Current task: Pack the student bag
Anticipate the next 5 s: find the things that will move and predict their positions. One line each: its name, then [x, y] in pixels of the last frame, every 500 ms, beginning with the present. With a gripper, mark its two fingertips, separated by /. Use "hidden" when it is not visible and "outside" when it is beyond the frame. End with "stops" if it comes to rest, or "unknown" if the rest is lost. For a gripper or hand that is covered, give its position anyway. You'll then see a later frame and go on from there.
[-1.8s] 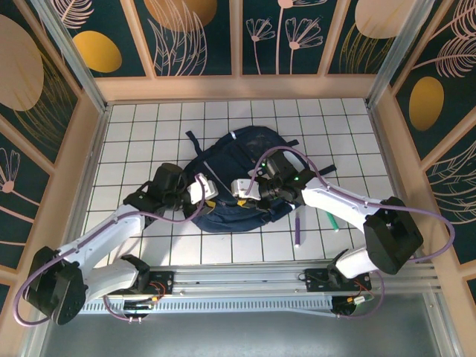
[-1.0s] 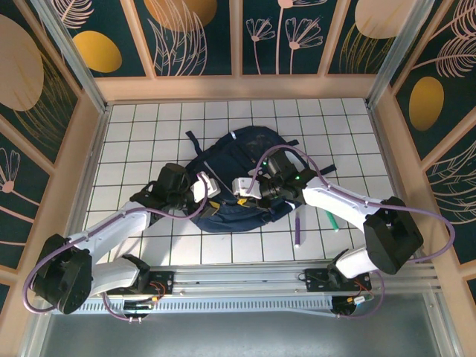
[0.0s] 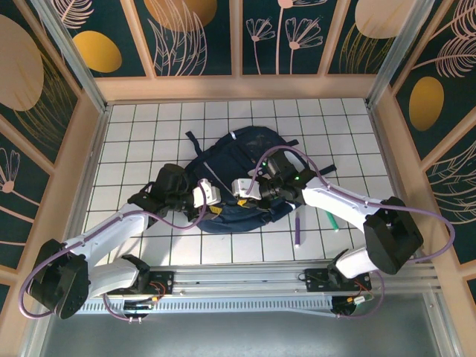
navy blue backpack: [244, 178] [244, 179] [244, 179] [244, 179] [244, 181] [244, 178] [244, 174] [244, 156] stops
robot's left gripper: [219, 199]/[220, 209] [215, 203]/[216, 208] [218, 205]/[219, 211] [220, 207]/[220, 207] [201, 192]/[201, 192] [206, 193]/[206, 193] [207, 185]/[207, 185] [207, 188]/[207, 188] [205, 177]/[211, 183] [206, 175]/[214, 183] [209, 177]/[216, 186]
robot's right gripper: [239, 202]/[239, 202] [239, 203]/[239, 203] [239, 203]/[239, 203] [240, 203]/[240, 203] [243, 201]/[243, 201] [229, 203]/[232, 193] [245, 177]/[245, 177] [256, 162]/[257, 156] [242, 167]/[243, 157] [243, 174]/[243, 169] [242, 172]/[242, 166]

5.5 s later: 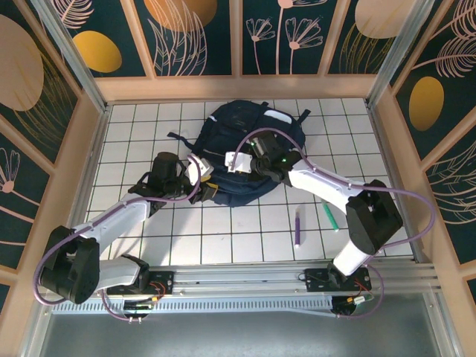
navy blue backpack: [244, 152] [245, 152] [248, 164] [248, 165] [248, 166] [246, 168] stops
robot's left gripper: [210, 177]/[216, 187] [212, 174]/[219, 184] [215, 173]/[220, 184] [224, 184]/[225, 188] [222, 178]/[225, 186] [230, 185]/[231, 190] [226, 179]/[230, 189] [219, 175]/[225, 184] [220, 179]/[222, 182] [221, 185]/[223, 190] [224, 185]/[225, 191]
robot's right gripper: [241, 168]/[242, 162] [242, 165]/[242, 165] [247, 170]/[247, 170] [246, 172]/[246, 171] [244, 173]/[244, 173] [242, 174]/[242, 174] [238, 175]/[238, 175] [236, 177]/[236, 176] [235, 180]/[235, 179] stops

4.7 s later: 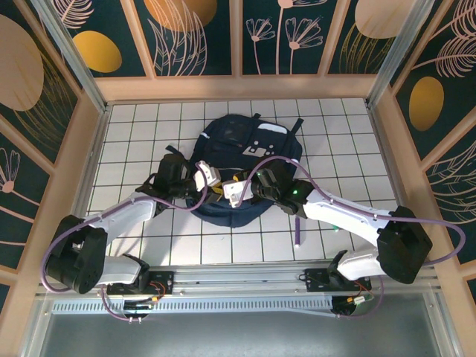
navy blue backpack: [243, 170] [243, 170] [243, 170] [244, 170] [244, 172] [241, 176] [241, 180] [243, 184] stops
robot's left gripper: [222, 185]/[224, 192] [225, 187]/[226, 191] [226, 188]/[226, 188] [206, 182]/[206, 182] [205, 180]/[205, 180] [209, 181]/[209, 181] [195, 183]/[195, 183] [202, 182]/[202, 183] [196, 177]/[203, 183] [211, 177]/[217, 199] [231, 188]/[231, 190]
robot's right gripper: [235, 180]/[235, 180] [235, 180]/[235, 180] [235, 180]/[235, 180] [239, 177]/[239, 177] [242, 179]/[242, 167] [236, 172]/[236, 170] [241, 186]/[241, 178] [226, 187]/[226, 185] [230, 194]/[230, 193] [234, 196]/[238, 167] [236, 188]/[247, 161]

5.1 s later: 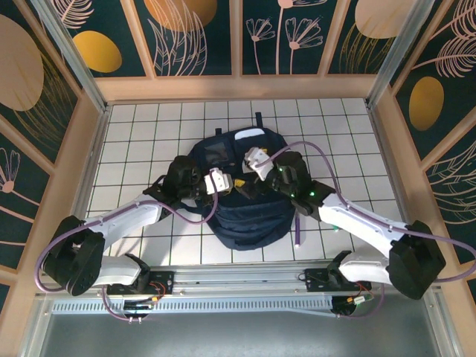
navy blue backpack: [244, 187] [239, 180] stops
purple marker: [297, 228] [297, 228] [297, 228] [283, 219] [269, 210] [257, 195] [245, 181] [236, 170] stops
green marker: [329, 214] [329, 214] [329, 214] [329, 214] [329, 214] [329, 214] [329, 214] [329, 214] [332, 215] [336, 215] [316, 203]
robot's left gripper: [231, 184]/[231, 186] [219, 160]/[220, 161] [219, 160]/[220, 161] [223, 165]/[224, 166] [225, 166]/[226, 167] [227, 169]/[228, 170] [224, 166]/[225, 167] stops
robot's right gripper: [238, 180]/[254, 157] [277, 181]/[300, 192] [290, 223]/[303, 229] [295, 227]/[298, 228] [268, 209]/[270, 210] [249, 172]/[250, 174] [251, 162]/[259, 181] [337, 191]/[340, 212] [334, 197]/[331, 217] [328, 210]/[327, 220] [321, 204]/[321, 206]

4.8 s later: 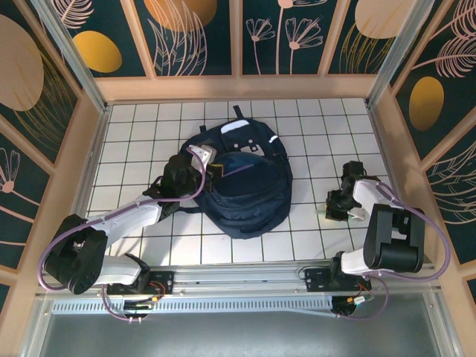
navy blue backpack: [239, 177] [239, 177] [244, 177] [241, 174] [237, 170] [227, 176] [227, 176] [227, 173] [224, 171] [225, 169] [230, 173]
green marker: [336, 214] [285, 185] [255, 170] [246, 165] [241, 163] hidden hidden hidden hidden hidden hidden
robot's left gripper: [221, 165]/[222, 166] [222, 165]/[223, 165] [229, 165]/[230, 166] [231, 166]/[232, 167] [229, 167]/[230, 167] [243, 171]/[251, 177] [227, 182]/[230, 202] [233, 187]/[233, 195] [233, 190]/[233, 194] [239, 182]/[239, 183] [244, 184]/[244, 184]
robot's right gripper: [326, 212]/[326, 215] [282, 180]/[282, 182] [245, 160]/[251, 177] [282, 177]/[291, 199] [273, 177]/[280, 185] [269, 148]/[279, 157] [284, 151]/[298, 160] [288, 166]/[302, 175] [265, 178]/[280, 184] [265, 185]/[276, 190] [256, 187]/[263, 187]

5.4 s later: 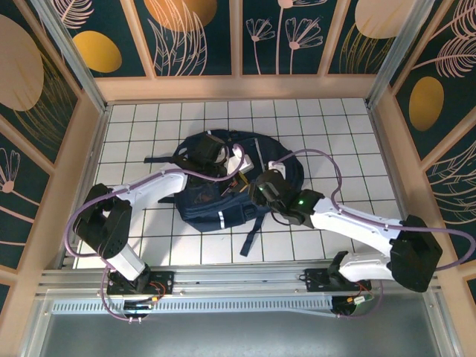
navy blue backpack: [235, 179] [233, 178] [232, 178] [225, 178] [221, 173] [216, 168] [213, 164] stops
robot's left gripper: [247, 184]/[247, 184] [245, 181]/[245, 181] [244, 182]/[244, 182] [236, 184]/[236, 184] [216, 184]/[216, 184] [218, 173]/[218, 187] [224, 183]/[224, 199] [226, 178]/[227, 194] [225, 179]/[226, 195] [226, 180]/[227, 196] [227, 188]/[227, 188]
robot's right gripper: [254, 188]/[264, 189] [258, 183]/[265, 185] [267, 184]/[267, 184] [266, 184]/[266, 184] [262, 189]/[262, 188] [248, 197]/[257, 192] [234, 202]/[246, 199] [237, 204]/[244, 202] [241, 203]/[241, 203] [237, 197]/[237, 197] [243, 195]/[243, 195]

